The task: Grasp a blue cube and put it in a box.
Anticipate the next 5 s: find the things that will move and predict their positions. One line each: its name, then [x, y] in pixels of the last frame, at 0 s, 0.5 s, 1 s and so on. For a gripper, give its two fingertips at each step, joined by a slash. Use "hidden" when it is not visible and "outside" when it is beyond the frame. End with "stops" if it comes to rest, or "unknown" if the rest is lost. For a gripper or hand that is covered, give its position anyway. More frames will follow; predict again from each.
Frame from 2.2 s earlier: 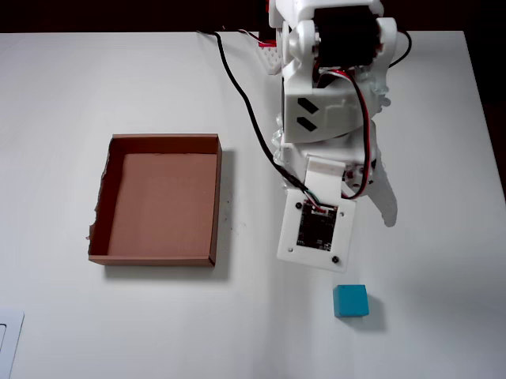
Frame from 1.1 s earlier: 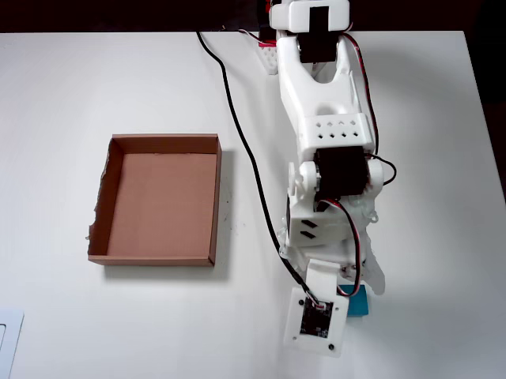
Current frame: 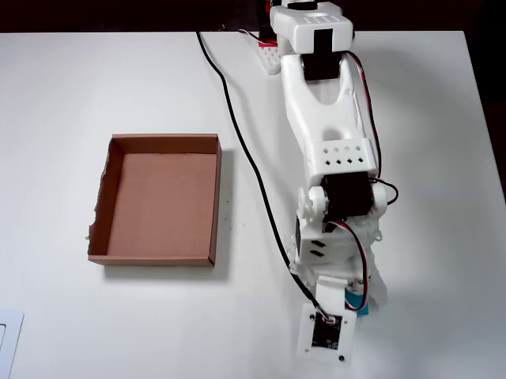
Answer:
blue cube: [350, 301] [350, 301] [350, 301] [351, 301] [351, 301] [350, 301] [350, 301] [349, 301] [342, 298] [329, 294] [301, 282]
gripper: [339, 301]/[319, 326] [347, 306]/[334, 322] [348, 309]/[337, 323] [350, 307]/[340, 320] [351, 306]/[347, 311] [351, 306]/[349, 309] [354, 310]/[352, 313] [350, 306]/[347, 309] [341, 299]/[338, 301] [334, 292]/[331, 295] [301, 276]/[298, 278]

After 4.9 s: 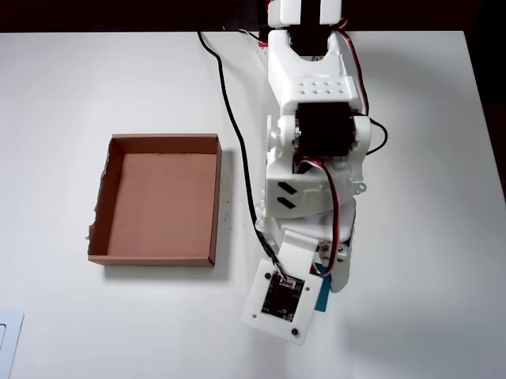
blue cube: [312, 288] [258, 255] [213, 224] [168, 193] [159, 196] [166, 202] stops
gripper: [310, 281]/[308, 283] [259, 247]/[256, 249] [203, 212]/[200, 213] [168, 188]/[165, 189] [159, 193]/[156, 193] [167, 204]/[164, 204] [168, 204]/[165, 204] [171, 202]/[157, 204] [172, 201]/[133, 205] [161, 186]/[125, 189] [156, 151]/[121, 151]

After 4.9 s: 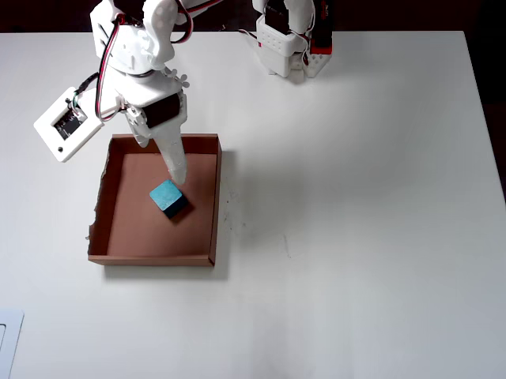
gripper: [156, 159]/[119, 160] [165, 130]/[141, 129] [198, 121]/[182, 120] [256, 128]/[243, 131] [291, 125]/[281, 130] [294, 127]/[285, 133] [296, 120]/[288, 125] stops

